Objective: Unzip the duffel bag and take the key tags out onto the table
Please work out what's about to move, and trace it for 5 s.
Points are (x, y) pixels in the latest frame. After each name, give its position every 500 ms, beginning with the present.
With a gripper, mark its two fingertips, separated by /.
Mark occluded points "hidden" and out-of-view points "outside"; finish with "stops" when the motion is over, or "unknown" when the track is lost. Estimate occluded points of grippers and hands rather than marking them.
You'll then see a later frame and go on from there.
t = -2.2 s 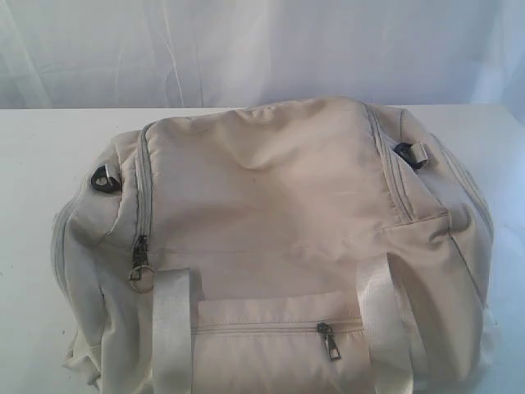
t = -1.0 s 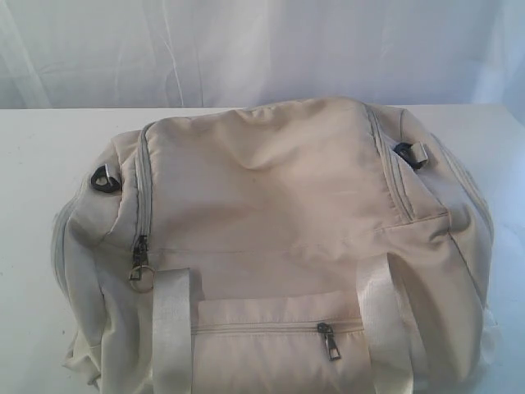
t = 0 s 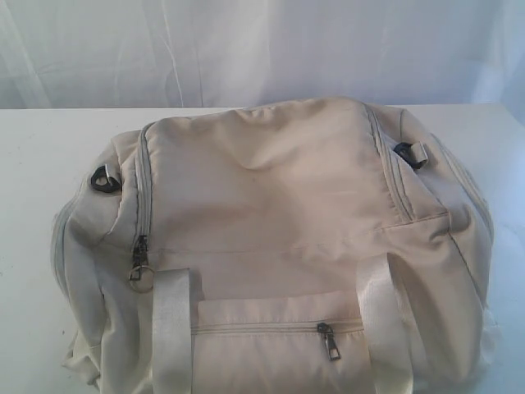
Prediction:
zipper pull with metal ring: (141, 276) hidden hidden hidden (134, 274) (113, 270) (104, 264) (106, 267) (108, 269) (111, 264) (115, 266)
robot's left gripper: outside outside (129, 315)/(140, 315) (147, 315)/(189, 308) (168, 329)/(171, 329) (120, 299)/(123, 300) (115, 305)/(118, 306) (84, 265)/(118, 284) (46, 251)/(77, 287) (77, 248)/(112, 277) (101, 248)/(141, 271)
robot's right gripper: outside outside (471, 251)/(471, 251) (468, 248)/(468, 248) (468, 247)/(468, 247) (460, 245)/(460, 245) (391, 188)/(391, 188) (281, 187)/(281, 187) (173, 287)/(210, 262) (138, 339)/(182, 315) (129, 329)/(174, 308)

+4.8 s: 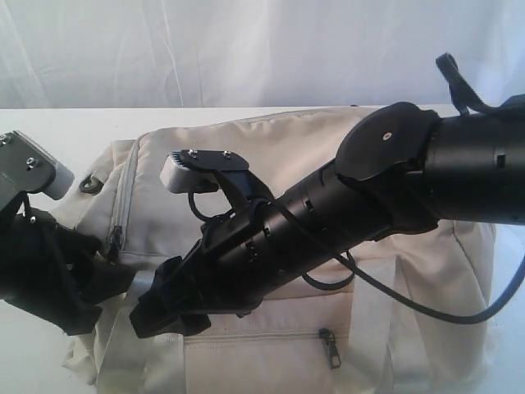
zipper pull with metal ring: (113, 261) (117, 274) hidden hidden hidden hidden (121, 269) (122, 248) (123, 229) (122, 234) (124, 256)
robot's left gripper: (94, 246)/(136, 271) (113, 254)/(124, 260) (100, 254)/(130, 272) (112, 255)/(145, 271) (113, 249)/(145, 266) (108, 253)/(140, 272) (102, 256)/(131, 296) (118, 242)/(145, 291) (117, 214)/(146, 255) (117, 217)/(145, 259) (117, 232)/(145, 272)
robot's right gripper: (131, 331)/(176, 310) (129, 329)/(174, 308) (123, 329)/(179, 303) (117, 359)/(168, 335) (141, 338)/(150, 335) (183, 306)/(184, 306) (192, 291)/(193, 291) (193, 292)/(193, 292) (193, 295)/(194, 295) stops

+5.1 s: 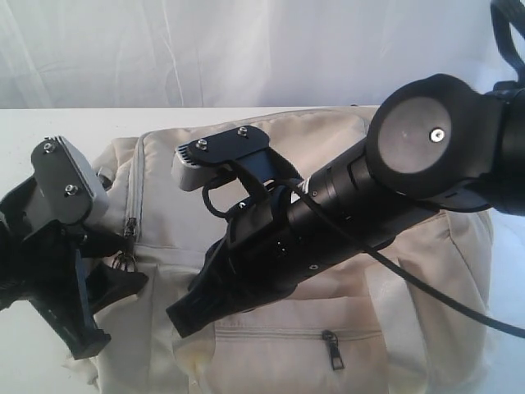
zipper pull with metal ring: (125, 261) (131, 256) (131, 246) (131, 229) (131, 220) hidden (138, 154) (132, 151) (122, 144) hidden (129, 135)
robot's left gripper: (121, 241)/(150, 278) (125, 246)/(147, 272) (125, 239)/(147, 267) (100, 199)/(129, 219) (123, 169)/(151, 185) (109, 134)/(139, 147) (132, 125)/(160, 137) (111, 103)/(140, 113) (100, 113)/(130, 123) (103, 110)/(133, 118) (118, 111)/(148, 117)
robot's right gripper: (194, 297)/(194, 297) (194, 297)/(194, 297) (194, 297)/(194, 297) (194, 301)/(194, 301) (195, 305)/(195, 305) (195, 305)/(195, 304) (195, 305)/(195, 304) (195, 309)/(195, 309) (155, 246)/(201, 209) (115, 251)/(160, 213) (141, 263)/(142, 263)

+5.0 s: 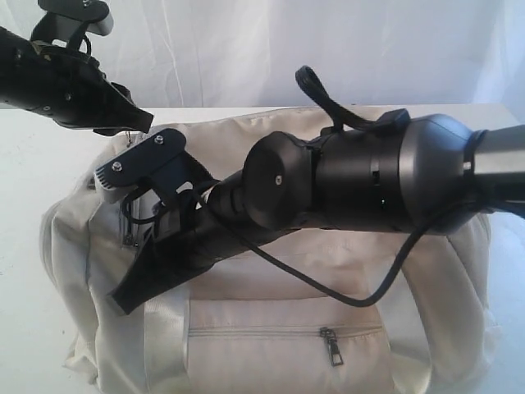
zipper pull with metal ring: (129, 135) (149, 127) (171, 120) (214, 110) (250, 119) (279, 126) (274, 129) (267, 131) (249, 147) (245, 146) hidden
robot's left gripper: (118, 111)/(148, 117) (144, 91)/(171, 95) (171, 100)/(196, 106) (230, 94)/(250, 101) (270, 103)/(289, 110) (301, 110)/(320, 119) (299, 116)/(318, 125) (293, 119)/(309, 130) (282, 116)/(301, 132) (213, 78)/(236, 98) (202, 129)/(214, 139)
robot's right gripper: (141, 263)/(142, 263) (112, 301)/(114, 300) (108, 306)/(110, 305) (109, 309)/(110, 308) (107, 312)/(108, 310) (107, 316)/(109, 315) (120, 348)/(166, 294) (327, 176)/(371, 148) (368, 129)/(417, 110) (266, 115)/(299, 100) (223, 156)/(256, 141)

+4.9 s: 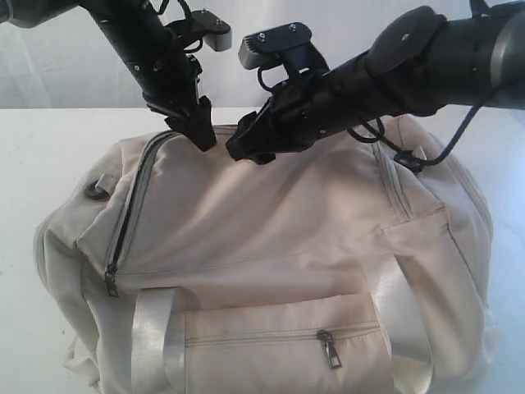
zipper pull with metal ring: hidden hidden hidden (309, 112) (306, 107) (307, 107) (308, 107) (307, 110) (304, 114) (310, 112) (362, 100)
robot's left gripper: (198, 127)/(219, 144) (207, 132)/(210, 135) (205, 132)/(209, 134) (205, 131)/(209, 134) (194, 129)/(197, 131) (198, 129)/(202, 131) stops
robot's right gripper: (227, 153)/(259, 138) (241, 149)/(253, 145) (257, 126)/(259, 125) (309, 100)/(311, 100) (358, 86)/(358, 86) (305, 70)/(331, 70) (290, 92)/(312, 100) (292, 103)/(311, 111) (300, 108)/(303, 110) (307, 111)/(308, 111) (378, 87)/(379, 87)

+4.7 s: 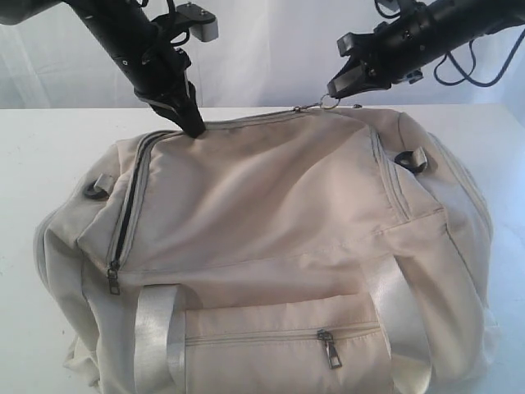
zipper pull with metal ring: (325, 103) (381, 99) (414, 101) (400, 113) (389, 125) (387, 131) (387, 134) (387, 138) (387, 142) (383, 150) (383, 146)
robot's right gripper: (329, 93)/(329, 93) (394, 83)/(395, 83) (437, 91)/(438, 91) (435, 89)/(435, 89) (375, 122)/(394, 131) (378, 123)/(395, 131) (384, 138)/(385, 138) (391, 117)/(391, 117) (370, 134)/(400, 146) (368, 146)/(377, 150) (371, 132)/(372, 132)

